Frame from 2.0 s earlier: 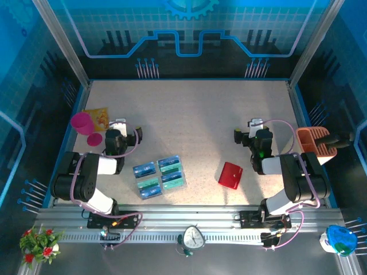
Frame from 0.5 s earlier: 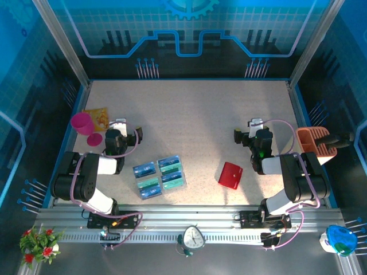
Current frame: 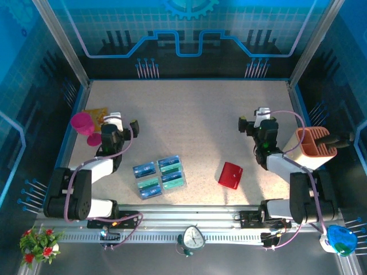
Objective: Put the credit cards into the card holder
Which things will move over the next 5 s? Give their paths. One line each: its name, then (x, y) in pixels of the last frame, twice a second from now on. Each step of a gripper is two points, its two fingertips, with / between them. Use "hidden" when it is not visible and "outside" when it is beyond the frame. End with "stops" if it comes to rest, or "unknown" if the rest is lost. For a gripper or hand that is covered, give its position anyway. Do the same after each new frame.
clear tray of blue and green cards: (160, 177) (160, 177) (160, 177) (160, 177) (160, 177) (161, 175) (163, 173) (164, 171) (173, 161) (180, 153) (180, 153)
robot's left gripper: (113, 123)/(133, 121) (103, 124)/(121, 113) (114, 166)/(127, 151) (124, 180)/(135, 163) (129, 178)/(140, 163) (132, 177)/(142, 162) (135, 175)/(146, 159) (140, 172)/(152, 158) (149, 162)/(162, 148) (157, 150)/(171, 139) (148, 146)/(164, 135)
robot's right gripper: (244, 118)/(265, 118) (228, 113)/(244, 116) (191, 169)/(206, 160) (192, 188)/(206, 176) (188, 187)/(203, 175) (185, 185)/(200, 173) (186, 181)/(201, 171) (189, 175)/(205, 166) (195, 165)/(212, 158) (200, 159)/(217, 153) (196, 164)/(212, 158)

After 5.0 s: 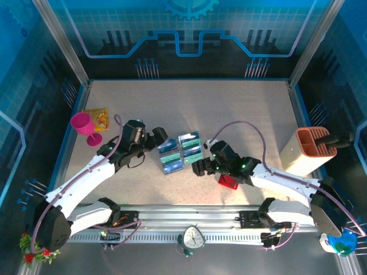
clear tray of blue and green cards: (180, 153) (180, 153) (181, 153) (180, 149) (178, 139) (176, 132) stops
robot's left gripper: (148, 145)/(164, 135) (130, 139)/(145, 127) (130, 142)/(144, 129) (130, 142)/(145, 129) (131, 144)/(146, 131) (132, 146)/(146, 133) (132, 146)/(147, 134) (146, 152)/(161, 142) (149, 152)/(164, 142) stops
robot's right gripper: (195, 165)/(211, 159) (176, 186)/(190, 178) (168, 183)/(183, 176) (167, 173)/(182, 167) (164, 158)/(178, 155) (160, 153)/(173, 150) (190, 161)/(203, 160) (230, 170)/(243, 176) (232, 178)/(242, 183) (229, 178)/(239, 183) (229, 178)/(239, 183)

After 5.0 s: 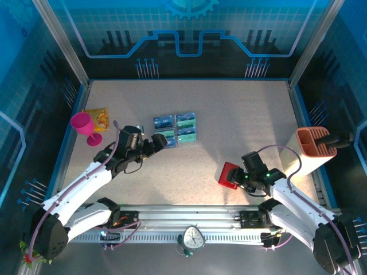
red card holder: (231, 175) (229, 175) (224, 171) (213, 163) (188, 149) (178, 148) (175, 148) (174, 149) (172, 150) (171, 150) (173, 146)
robot's left gripper: (149, 151)/(165, 142) (150, 151)/(165, 142) (150, 151)/(165, 142) (149, 150)/(165, 141) (158, 142)/(171, 133) (165, 140)/(172, 134) (169, 138)/(172, 135) (169, 140)/(170, 139) (164, 139)/(165, 139) (166, 142)/(166, 141) (167, 143)/(168, 143)
robot's right gripper: (229, 178)/(239, 183) (230, 179)/(236, 183) (230, 179)/(231, 179) (220, 167)/(220, 167) (196, 155)/(196, 155) (187, 154)/(187, 154) (184, 153)/(184, 153) (183, 152)/(189, 153) (177, 149)/(189, 146) (173, 151)/(183, 148) (187, 155)/(190, 154)

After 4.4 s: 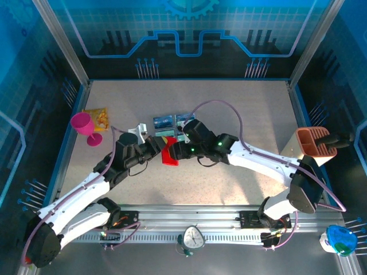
red card holder: (170, 151) (173, 147) (175, 143) (177, 140) (177, 139) stops
robot's left gripper: (166, 141)/(166, 141) (167, 143)/(168, 143) (167, 141)/(168, 141) (168, 130)/(168, 129) (169, 129)/(169, 128) (169, 129)/(169, 128) stops
robot's right gripper: (172, 151)/(183, 148) (185, 154)/(188, 153) (204, 158)/(213, 158) (194, 147)/(199, 148) (186, 137)/(190, 139) (188, 137)/(191, 139) (187, 139)/(188, 141) (188, 140)/(189, 142) (190, 140)/(191, 141) (188, 141)/(190, 143) (187, 141)/(188, 143)

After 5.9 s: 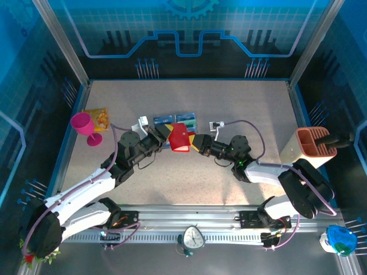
red card holder: (180, 137) (180, 138) (184, 144) (190, 154) (194, 159) (191, 159) (190, 164) (185, 168) (181, 170) stops
robot's left gripper: (172, 128)/(172, 128) (172, 128)/(172, 127) (165, 141)/(172, 130) (163, 139)/(179, 132) (169, 144)/(189, 142) (170, 151)/(190, 150) (159, 162)/(179, 161) (154, 164)/(174, 164) (149, 166)/(170, 166) (147, 167)/(167, 167) (146, 166)/(167, 167)
robot's right gripper: (188, 139)/(188, 141) (185, 140)/(185, 141) (193, 142)/(193, 142) (200, 151)/(200, 151) (200, 159)/(200, 159) (199, 158)/(200, 158) (201, 164)/(201, 164) (197, 167)/(197, 167) (194, 170)/(197, 171) (204, 165)/(207, 166) (197, 167)/(197, 167)

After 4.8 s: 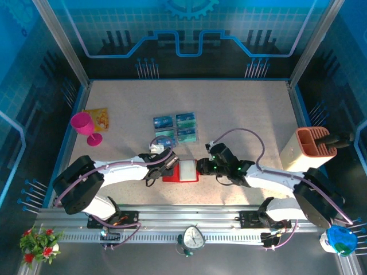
robot's left gripper: (147, 166)/(167, 167) (146, 166)/(166, 167) (147, 162)/(168, 162) (166, 151)/(186, 149) (185, 157)/(202, 152) (170, 170)/(187, 164) (166, 170)/(184, 167) (165, 171)/(183, 169) (165, 170)/(183, 168) stops
robot's right gripper: (197, 165)/(198, 165) (203, 169)/(203, 169) (202, 169)/(202, 169) (202, 170)/(202, 170) (202, 171)/(202, 171) (202, 171)/(202, 171) (200, 169)/(200, 169) (195, 165)/(195, 165) (193, 165)/(193, 165) (190, 165)/(190, 165) (189, 165)/(189, 165)

